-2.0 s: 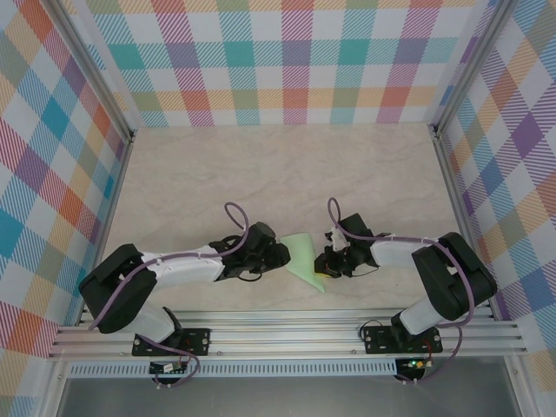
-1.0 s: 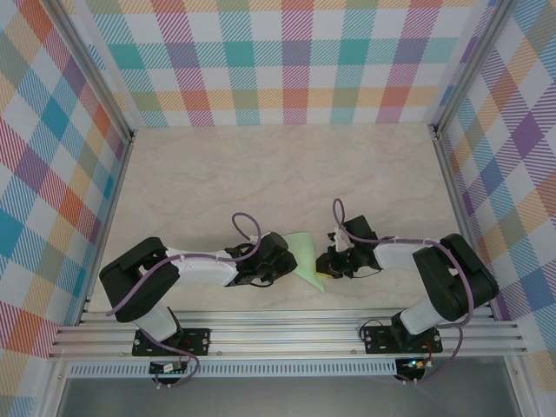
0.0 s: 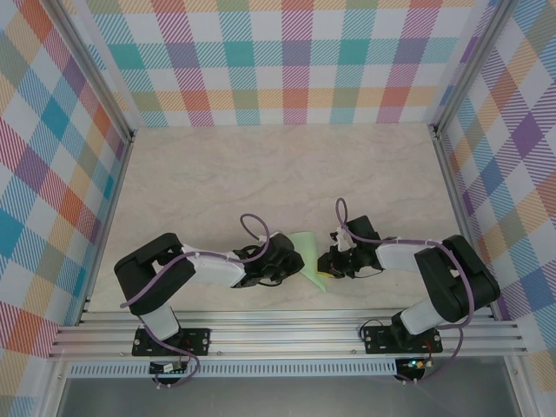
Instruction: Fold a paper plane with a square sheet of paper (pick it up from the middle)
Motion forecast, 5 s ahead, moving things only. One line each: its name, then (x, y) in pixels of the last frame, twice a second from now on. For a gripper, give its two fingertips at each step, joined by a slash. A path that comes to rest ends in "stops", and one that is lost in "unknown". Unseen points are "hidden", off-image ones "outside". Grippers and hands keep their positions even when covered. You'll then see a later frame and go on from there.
light green paper: (304, 257) (308, 256) (310, 256) (312, 255) (313, 255) (311, 255) (312, 253) stops
robot's left gripper: (297, 266)/(301, 263) (300, 262)/(300, 262) (303, 259)/(303, 259) (306, 258)/(306, 258) (306, 258)/(306, 258) (305, 257)/(305, 257) (293, 255)/(303, 249) (278, 245)/(291, 238) (282, 247)/(293, 242) (290, 247)/(308, 237) (297, 249)/(311, 242)
robot's right gripper: (316, 270)/(318, 271) (320, 265)/(323, 266) (320, 270)/(329, 269) (313, 279)/(325, 271) (312, 279)/(322, 269) (315, 272)/(318, 269) (314, 269)/(314, 269) (316, 265)/(316, 265) stops

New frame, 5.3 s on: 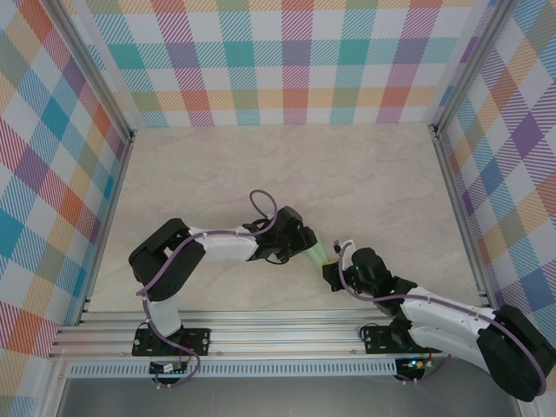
robot's left gripper: (295, 249)/(312, 241) (291, 250)/(309, 240) (285, 247)/(305, 237) (291, 254)/(310, 244) (304, 250)/(315, 245) (308, 245)/(309, 244) stops
robot's right gripper: (322, 266)/(323, 266) (319, 271)/(320, 271) (319, 271)/(320, 270) (320, 266)/(322, 265) (322, 269)/(324, 268) (313, 264)/(324, 258) (314, 270)/(324, 264) (317, 272)/(326, 266) stops

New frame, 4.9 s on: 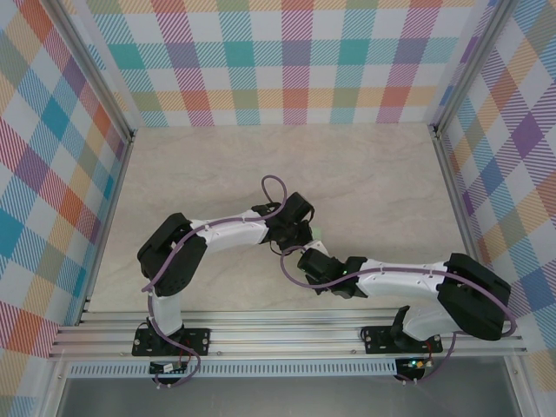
robot's left gripper: (306, 243)/(307, 243) (306, 243)/(306, 243) (306, 243)/(306, 243) (306, 243)/(306, 243) (305, 243)/(306, 243) (304, 244)/(305, 244) (304, 244)/(305, 244) (302, 244)/(304, 244) (280, 238)/(299, 230) (292, 238)/(298, 235) (310, 248)/(315, 245)
robot's right gripper: (316, 273)/(319, 271) (312, 276)/(322, 272) (314, 280)/(321, 278) (316, 283)/(323, 281) (313, 278)/(319, 276) (313, 279)/(317, 278) (312, 277)/(318, 275) (312, 275)/(313, 275) (308, 278)/(308, 278) (308, 276)/(308, 276) (312, 275)/(312, 275)

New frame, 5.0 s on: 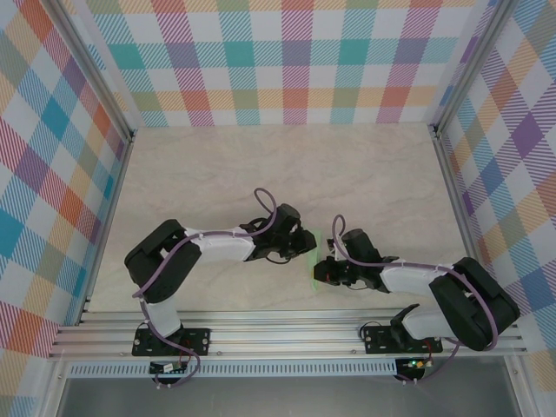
robot's left gripper: (310, 248)/(315, 245) (314, 249)/(319, 247) (314, 249)/(319, 247) (318, 247)/(323, 245) (319, 247)/(325, 245) (319, 246)/(326, 244) (320, 244)/(329, 242) (321, 248)/(328, 246) stops
robot's right gripper: (312, 275)/(312, 275) (313, 275)/(314, 275) (316, 275)/(318, 276) (316, 274)/(321, 276) (316, 272)/(321, 275) (318, 272)/(318, 272) (318, 269)/(318, 269) (318, 270)/(319, 271) (321, 272)/(324, 274) (323, 275)/(324, 276) (324, 267)/(326, 268)

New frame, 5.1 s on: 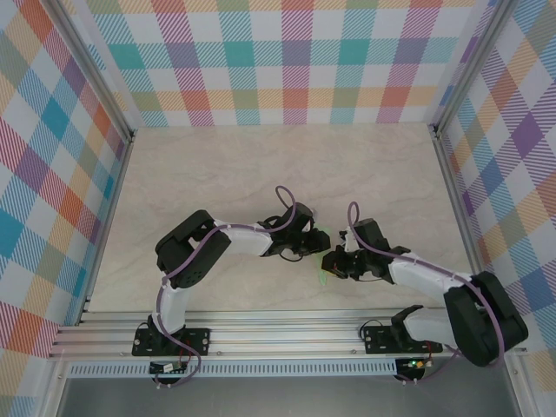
robot's left gripper: (323, 248)/(330, 247) (323, 248)/(330, 247) (323, 249)/(330, 247) (324, 249)/(330, 247) (325, 249)/(331, 247) (324, 245)/(332, 244) (327, 237)/(335, 236) (327, 225)/(335, 224) (319, 204)/(328, 202) (293, 211)/(303, 209) (310, 232)/(319, 230)
robot's right gripper: (320, 267)/(321, 268) (317, 273)/(318, 273) (319, 280)/(320, 280) (324, 287)/(327, 288) (319, 271)/(322, 273) (320, 274)/(321, 274) (321, 274)/(322, 275) (324, 277)/(325, 277) (322, 278)/(323, 278) (316, 277)/(317, 278) (317, 276)/(318, 277)

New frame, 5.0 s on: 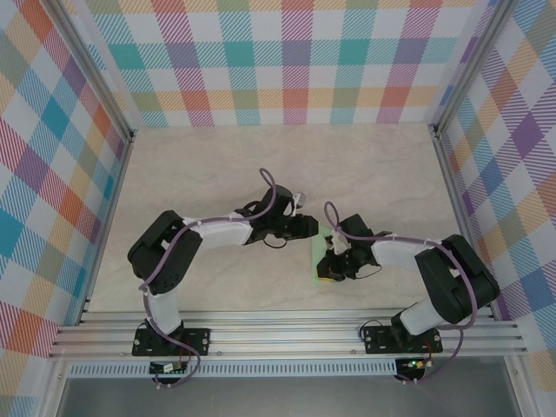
robot's left gripper: (310, 232)/(318, 230) (320, 232)/(328, 231) (315, 240)/(321, 239) (314, 241)/(322, 239) (314, 232)/(325, 230) (311, 228)/(322, 225) (313, 236)/(321, 235) (316, 248)/(323, 246) stops
robot's right gripper: (317, 276)/(318, 277) (321, 276)/(323, 276) (325, 269)/(332, 271) (320, 272)/(328, 274) (321, 268)/(337, 271) (327, 270)/(333, 271) (329, 271)/(332, 271) (330, 271)/(332, 271) (321, 257)/(325, 258) (321, 260)/(331, 261) (315, 266)/(318, 267)

